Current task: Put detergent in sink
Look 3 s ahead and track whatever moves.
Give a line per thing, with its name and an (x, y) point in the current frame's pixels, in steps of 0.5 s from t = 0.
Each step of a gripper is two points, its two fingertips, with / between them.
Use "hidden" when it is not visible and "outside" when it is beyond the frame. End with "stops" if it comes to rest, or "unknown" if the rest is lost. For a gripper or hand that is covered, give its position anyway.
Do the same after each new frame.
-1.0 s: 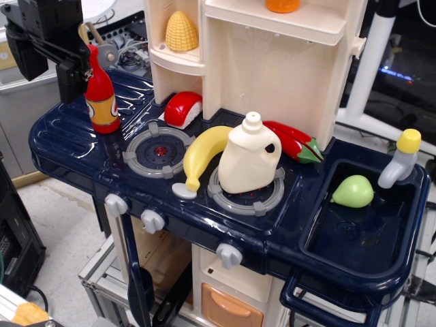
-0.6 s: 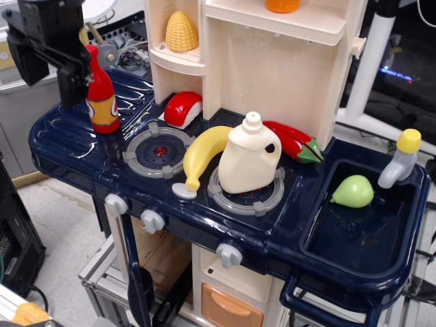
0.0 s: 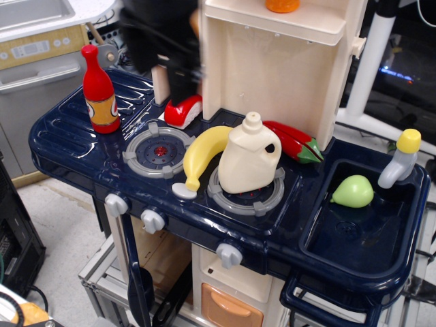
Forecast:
cream detergent jug: (249, 157) (249, 157) (249, 157) (249, 157) (246, 159) (283, 157) (335, 170)
black robot gripper: (143, 70)/(181, 102) (200, 83)/(234, 119) (228, 98)/(260, 136) (234, 120)/(269, 156) (229, 144)/(259, 170) (264, 145)/(304, 162) (316, 161)/(360, 171)

